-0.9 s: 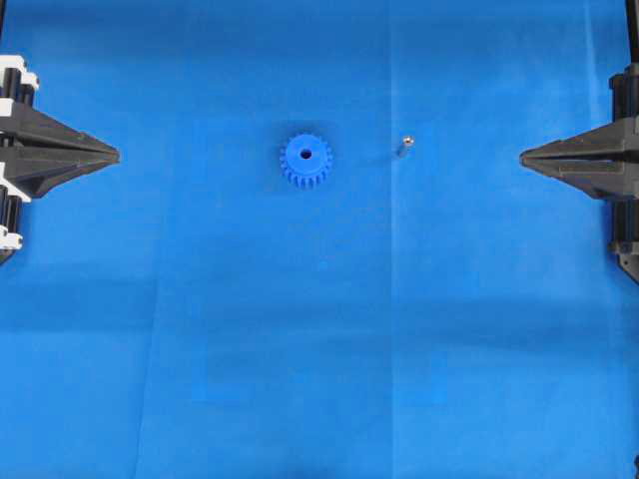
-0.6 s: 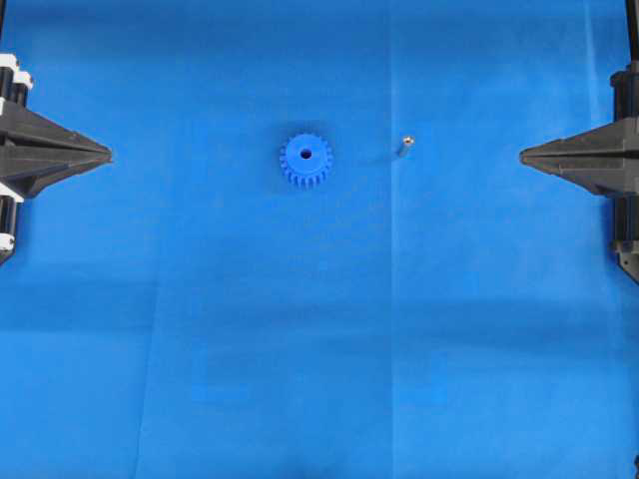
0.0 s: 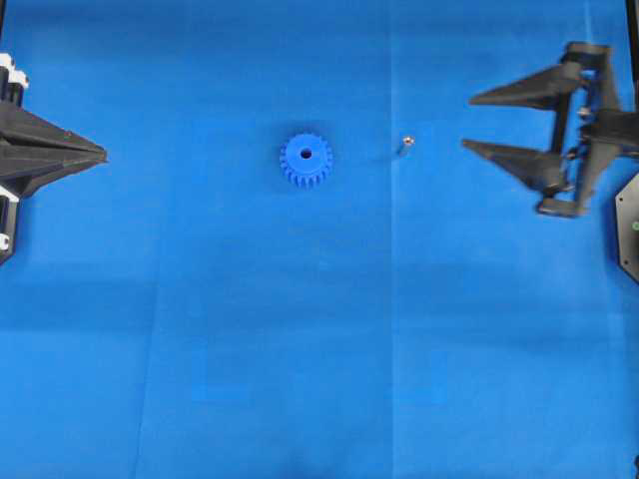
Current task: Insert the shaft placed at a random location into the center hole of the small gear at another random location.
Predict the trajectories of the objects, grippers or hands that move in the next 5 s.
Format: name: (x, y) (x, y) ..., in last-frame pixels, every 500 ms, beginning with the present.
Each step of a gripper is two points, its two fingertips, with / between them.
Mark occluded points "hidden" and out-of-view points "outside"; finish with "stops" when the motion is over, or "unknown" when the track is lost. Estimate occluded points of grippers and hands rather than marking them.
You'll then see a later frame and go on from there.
small metal shaft: (405, 146) (405, 146) (405, 146) (405, 146) (407, 143) (410, 137) (366, 136) (324, 135) (301, 138) (301, 146) (302, 150)
robot's right gripper: (458, 147)/(466, 95) (391, 158)/(407, 105) (385, 158)/(402, 115) (392, 143)/(394, 138) (394, 141)/(396, 135) (396, 134)/(398, 128) (353, 134)/(355, 128) (291, 134)/(292, 128) (283, 135)/(285, 128) (282, 144)/(283, 138) (282, 148)/(284, 142)

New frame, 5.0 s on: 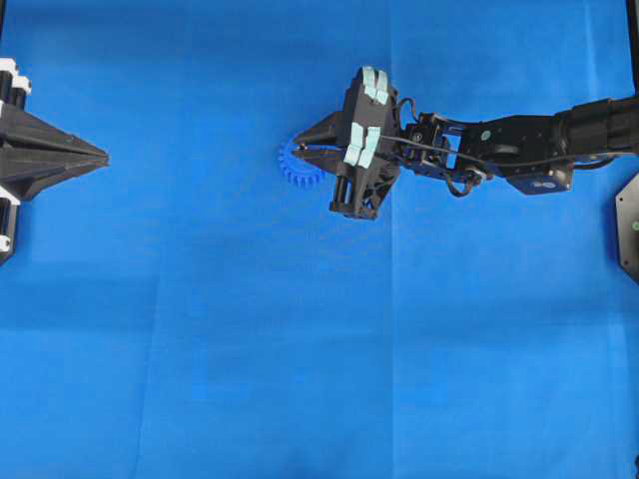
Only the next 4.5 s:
robot's right gripper: (283, 148)/(284, 142) (284, 151)/(286, 146) (283, 156)/(287, 141) (277, 175)/(293, 122) (277, 158)/(294, 100) (282, 146)/(299, 84) (344, 164)/(359, 102) (380, 168)/(393, 105) stops

